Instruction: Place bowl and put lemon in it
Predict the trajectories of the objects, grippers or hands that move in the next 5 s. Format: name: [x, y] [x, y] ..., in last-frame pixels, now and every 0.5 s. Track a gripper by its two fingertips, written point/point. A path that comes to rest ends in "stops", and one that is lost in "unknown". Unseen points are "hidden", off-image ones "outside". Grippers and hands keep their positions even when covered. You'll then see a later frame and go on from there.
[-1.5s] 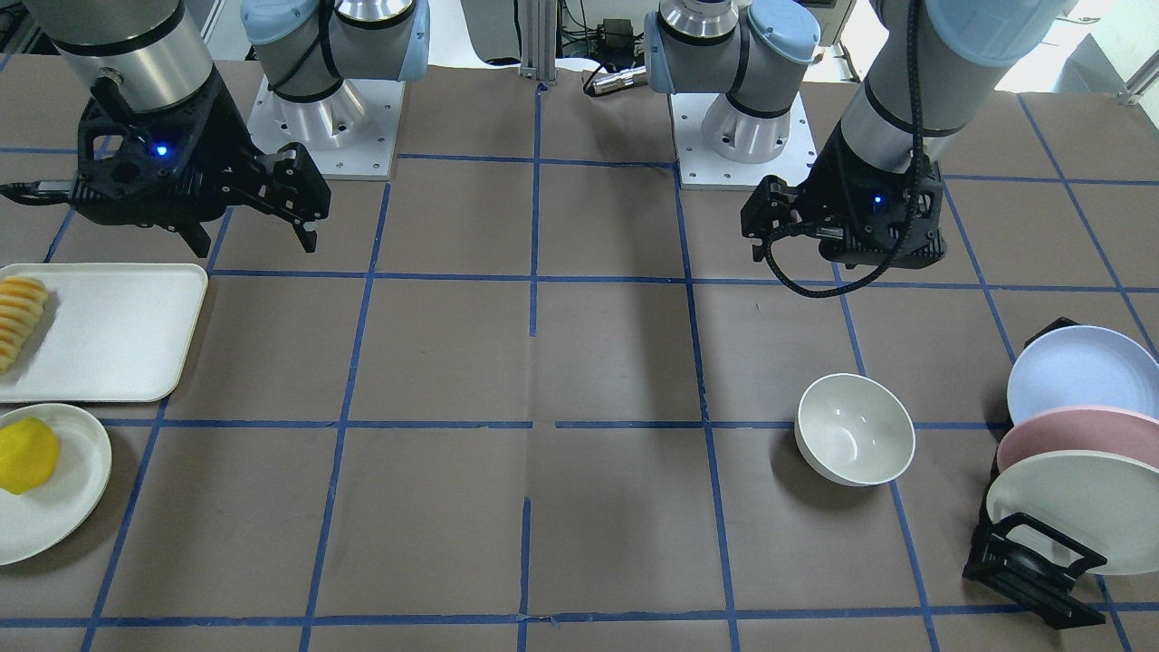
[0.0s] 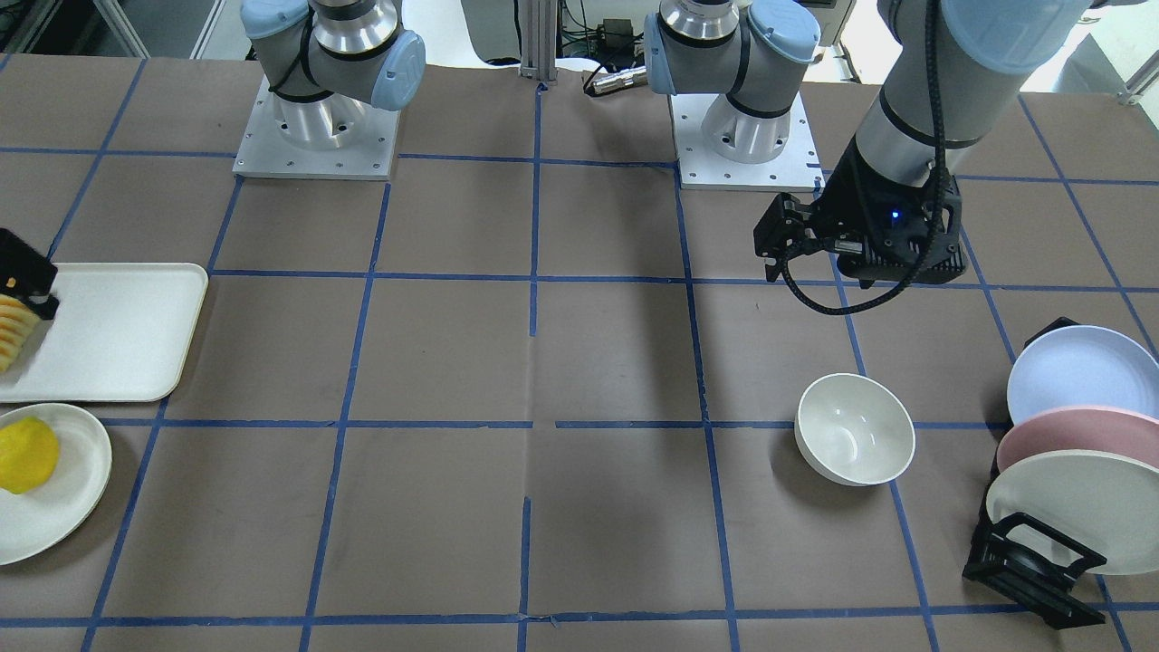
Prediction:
white bowl: [855, 429] [855, 429] [855, 429] [855, 429] [855, 429] [846, 429] [750, 428] [654, 427] [564, 424] [536, 409] [536, 409]
yellow lemon: [24, 455] [24, 455] [24, 455] [24, 455] [12, 363] [9, 278] [93, 270] [176, 261] [252, 254] [254, 259] [276, 263]
robot's left gripper: [856, 282]/[772, 276] [934, 315]/[856, 319] [976, 378]/[910, 387] [945, 409]/[885, 418] [925, 421]/[872, 429] [896, 431]/[884, 433] [877, 446]/[877, 446] [743, 447]/[743, 447] [617, 423]/[617, 423] [588, 408]/[588, 408] [596, 406]/[571, 409]
robot's right gripper: [50, 312]/outside [12, 420]/outside [49, 446]/outside [54, 442]/[8, 447] [15, 381]/outside [25, 260]/outside [166, 249]/[112, 247] [287, 248]/[234, 241] [296, 253]/[244, 247] [298, 257]/[246, 251] [306, 256]/[254, 250]

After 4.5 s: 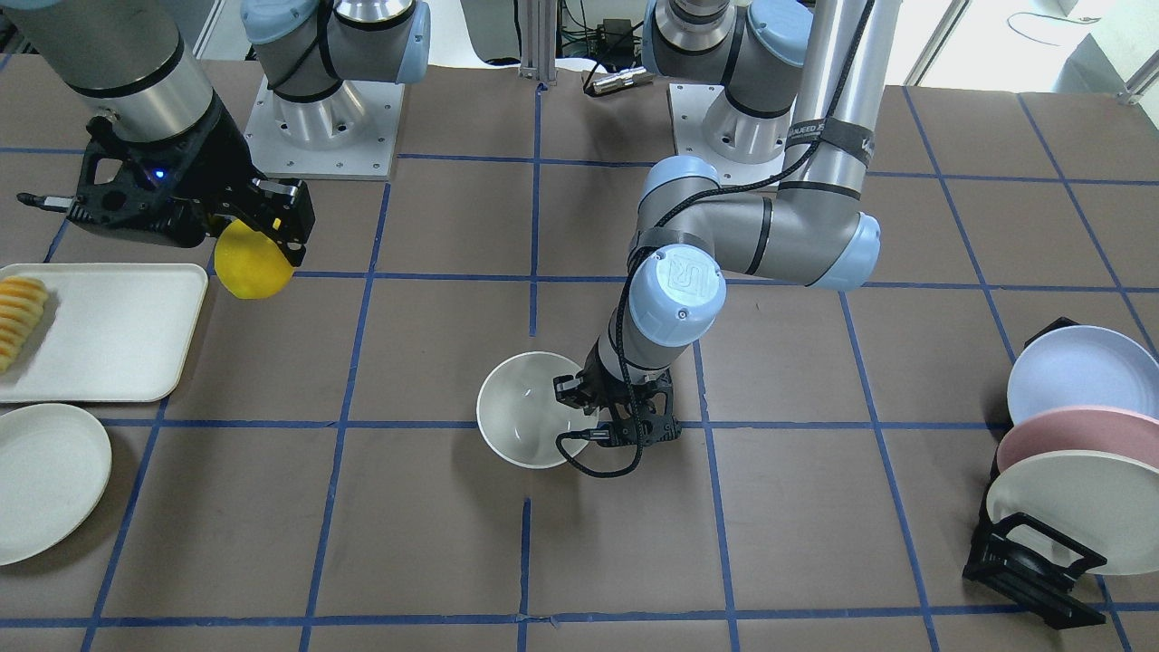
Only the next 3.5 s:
yellow lemon: [254, 259] [276, 263] [371, 316] [507, 397] [532, 414] [538, 424] stops
robot's left gripper: [588, 408]/[588, 408] [596, 406]/[571, 409] [672, 413]/[604, 418] [809, 387]/[729, 389] [846, 347]/[764, 349] [846, 335]/[762, 337] [851, 303]/[765, 303] [851, 294]/[765, 294]
robot's right gripper: [298, 257]/[246, 251] [306, 256]/[254, 250] [409, 314]/[359, 313] [526, 381]/[483, 380] [563, 405]/[522, 403] [562, 406]/[506, 403] [562, 365]/[488, 361] [445, 254]/[359, 249]

